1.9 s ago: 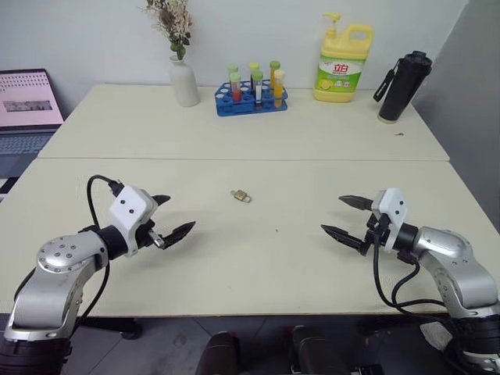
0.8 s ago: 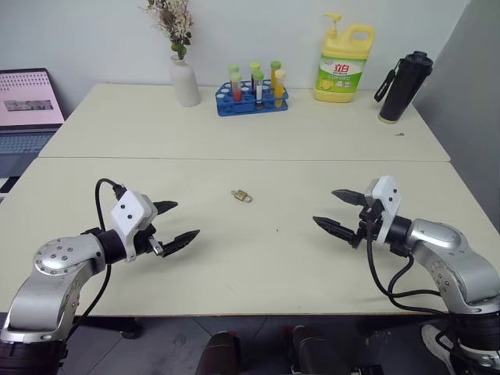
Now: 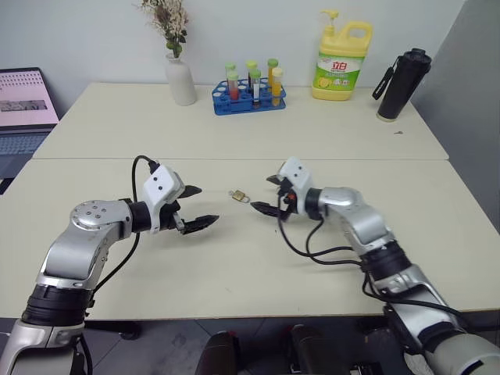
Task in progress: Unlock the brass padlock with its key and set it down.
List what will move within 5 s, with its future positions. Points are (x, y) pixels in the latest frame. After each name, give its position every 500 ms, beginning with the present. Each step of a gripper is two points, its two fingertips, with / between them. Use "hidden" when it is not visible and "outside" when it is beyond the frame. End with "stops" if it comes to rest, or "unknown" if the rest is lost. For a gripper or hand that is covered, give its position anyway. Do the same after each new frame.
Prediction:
brass padlock: (242, 196) (242, 196) (241, 197) (250, 196) (278, 194) (309, 192) stops
small silver key: (234, 193) (234, 193) (232, 194) (240, 193) (267, 191) (297, 191) stops
left gripper: (202, 190)/(220, 216) (199, 198)/(216, 224) (198, 200)/(215, 227) (193, 200)/(209, 227) (228, 193)/(239, 224) (273, 184)/(279, 219) (283, 185)/(288, 208) (290, 188)/(291, 198) (294, 190)/(294, 193) (295, 190)/(295, 194) (295, 186)/(296, 194)
right gripper: (266, 179)/(250, 203) (247, 187)/(232, 206) (240, 193)/(233, 202) (247, 190)/(242, 199) (274, 187)/(269, 197) (304, 184)/(302, 195) stops

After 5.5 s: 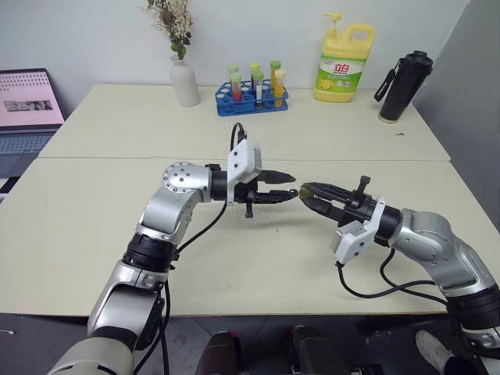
brass padlock: (308, 192) (308, 192) (307, 192) (307, 191) (304, 187) (305, 187) (306, 193) (307, 203) (306, 205) (306, 207) (305, 209)
left gripper: (296, 180)/(298, 194) (297, 180)/(299, 196) (304, 185)/(305, 195) (310, 188)/(309, 194) (306, 185)/(305, 190) (305, 185)/(305, 191) (308, 191)/(308, 197) (309, 201)/(308, 207) stops
right gripper: (302, 184)/(300, 198) (302, 184)/(299, 198) (302, 184)/(299, 199) (302, 183)/(299, 200) (326, 163)/(312, 199) (320, 187)/(312, 205) (312, 195)/(311, 198) (315, 196)/(315, 199) (313, 200)/(313, 203) (312, 204)/(312, 207) (312, 209)/(312, 212)

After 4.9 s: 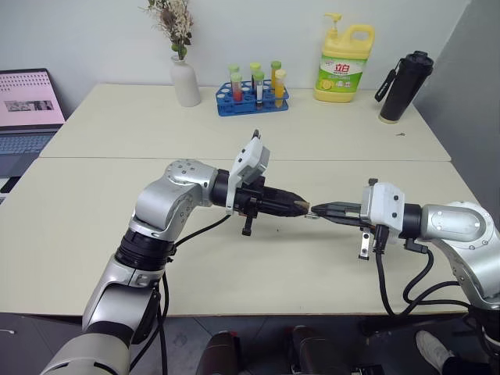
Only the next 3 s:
brass padlock: (305, 209) (303, 211) (299, 213) (300, 246) (300, 250) stops
left gripper: (309, 204)/(308, 211) (306, 206)/(305, 213) (302, 208)/(301, 215) (302, 242)/(301, 247) (302, 238)/(307, 245) (285, 184)/(297, 198) (251, 222)/(260, 243)
right gripper: (311, 207)/(311, 210) (324, 210)/(320, 225) (338, 211)/(330, 241) (324, 230)/(317, 274) (328, 234)/(320, 275) (333, 231)/(324, 272) (343, 236)/(336, 279)

